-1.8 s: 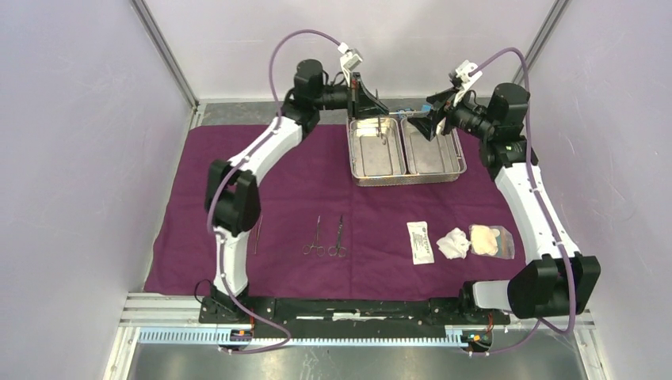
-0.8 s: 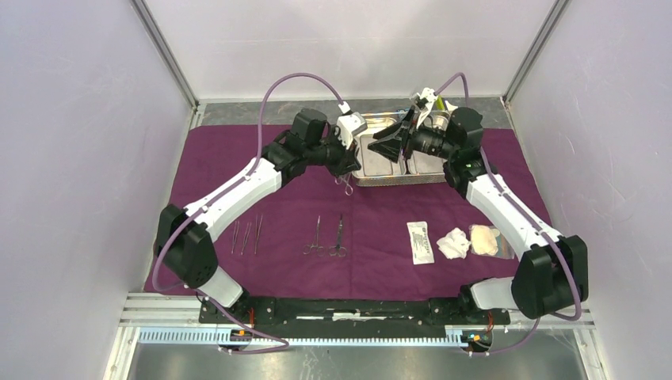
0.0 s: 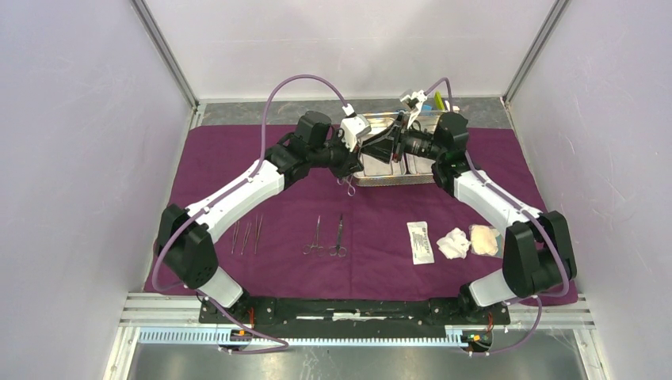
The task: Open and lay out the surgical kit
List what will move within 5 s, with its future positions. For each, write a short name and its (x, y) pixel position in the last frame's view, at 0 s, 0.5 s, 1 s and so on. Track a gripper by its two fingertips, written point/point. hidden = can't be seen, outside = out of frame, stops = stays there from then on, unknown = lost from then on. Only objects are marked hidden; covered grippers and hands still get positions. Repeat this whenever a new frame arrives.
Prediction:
steel ring-handled forceps: (351, 174) (351, 174) (351, 174) (352, 173) (354, 171) (355, 172) (356, 172) (356, 172) (354, 173) (353, 180) (355, 211)
robot's left gripper: (362, 166)/(363, 167) (362, 167)/(363, 168) (360, 165)/(362, 168) (355, 161)/(367, 176) (356, 163)/(364, 173) (361, 166)/(365, 171) (361, 165)/(366, 172) (362, 165)/(365, 169) (363, 166)/(364, 167) (358, 173)/(360, 174) (361, 203)/(363, 204)
robot's right gripper: (360, 149)/(363, 144) (356, 153)/(357, 152) (356, 151)/(356, 151) (360, 148)/(360, 148) (363, 146)/(363, 146) (363, 147)/(363, 147) (364, 147)/(364, 147) (364, 147)/(364, 147) (365, 147)/(365, 147) (370, 148)/(378, 141) (405, 138)/(416, 132)

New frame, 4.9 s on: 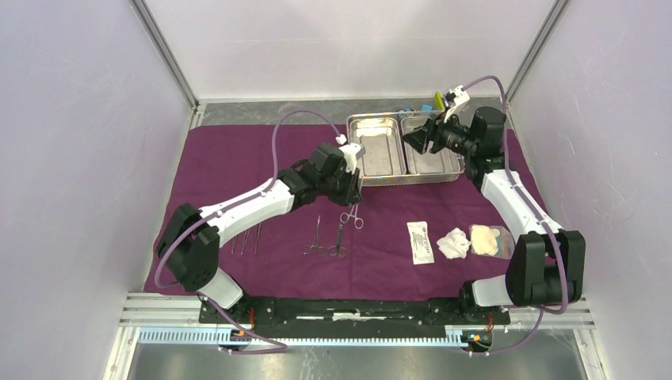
steel ring-handled forceps: (354, 208) (365, 230) (366, 237) stops
robot's left gripper: (359, 199)/(361, 200) (369, 224)/(371, 224) (367, 230)/(369, 230) (365, 229)/(366, 229) (361, 231)/(363, 230) (361, 233)/(363, 233) (363, 232)/(365, 231) (363, 232)/(365, 231) (362, 231)/(365, 231) (360, 231)/(364, 230) (357, 227)/(364, 226)
robot's right gripper: (402, 136)/(413, 130) (420, 141)/(434, 133) (425, 154)/(440, 146) (430, 157)/(445, 150) (431, 158)/(445, 151) stops

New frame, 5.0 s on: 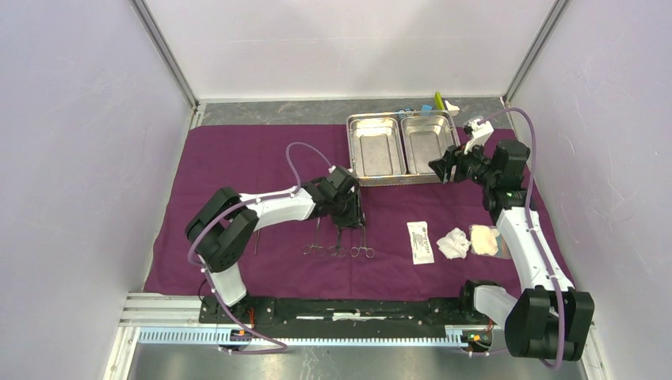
robot's left gripper: (357, 226)/(365, 225) (341, 202)/(361, 200) (305, 157)/(332, 154) (252, 128)/(282, 124) (239, 132)/(271, 135) (226, 134)/(258, 135) (233, 139)/(265, 141) (236, 142)/(266, 144) (247, 148)/(276, 151) (253, 141)/(281, 143) (255, 143)/(282, 147)
robot's right gripper: (430, 162)/(445, 155) (428, 160)/(447, 149) (425, 156)/(448, 142) (427, 147)/(451, 132) (434, 138)/(460, 123) (442, 139)/(471, 127) (437, 151)/(464, 138) (437, 152)/(463, 138) (425, 155)/(447, 142) (411, 156)/(428, 143) (407, 141)/(424, 128)

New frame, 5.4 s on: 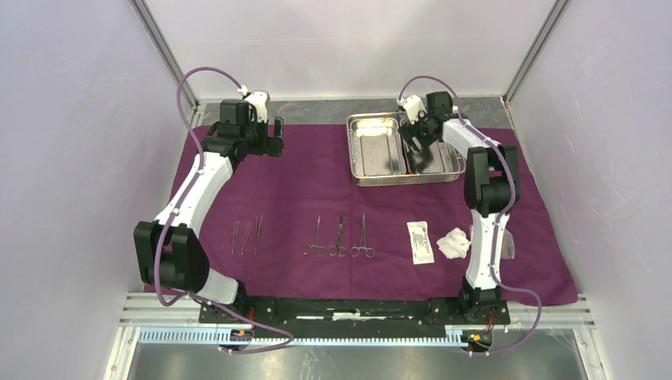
robot's right gripper: (412, 149)/(428, 135) (431, 169)/(446, 155) (428, 171)/(440, 157) (426, 160)/(437, 149) (415, 156)/(426, 144) (406, 160)/(417, 148) (415, 157)/(427, 145) (430, 152)/(446, 141) (435, 164)/(450, 156) (438, 170)/(453, 163) (440, 173)/(451, 167)

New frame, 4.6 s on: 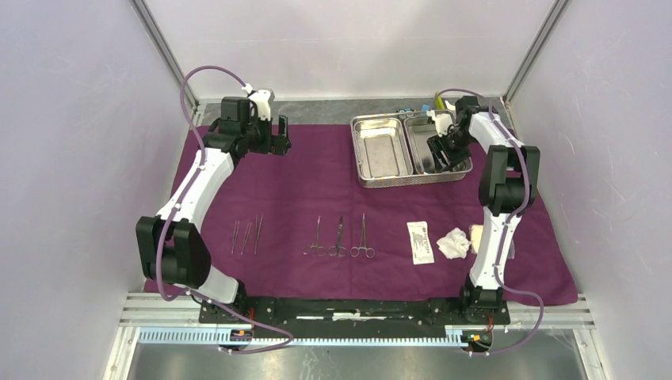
robot's left gripper: (264, 141)/(290, 145) (264, 141)/(290, 145) (264, 141)/(290, 145) (264, 141)/(290, 145) (264, 141)/(290, 145) (264, 141)/(290, 145) (263, 141)/(289, 145) (261, 142)/(288, 146) (257, 141)/(285, 146) (242, 133)/(271, 137) (234, 136)/(265, 140)
robot's right gripper: (437, 172)/(451, 166) (440, 173)/(450, 167) (433, 169)/(444, 163) (427, 159)/(439, 153) (417, 148)/(430, 141) (425, 130)/(440, 124) (433, 153)/(448, 146) (439, 167)/(454, 161) (435, 165)/(455, 158) (440, 137)/(468, 124) (437, 155)/(465, 139)

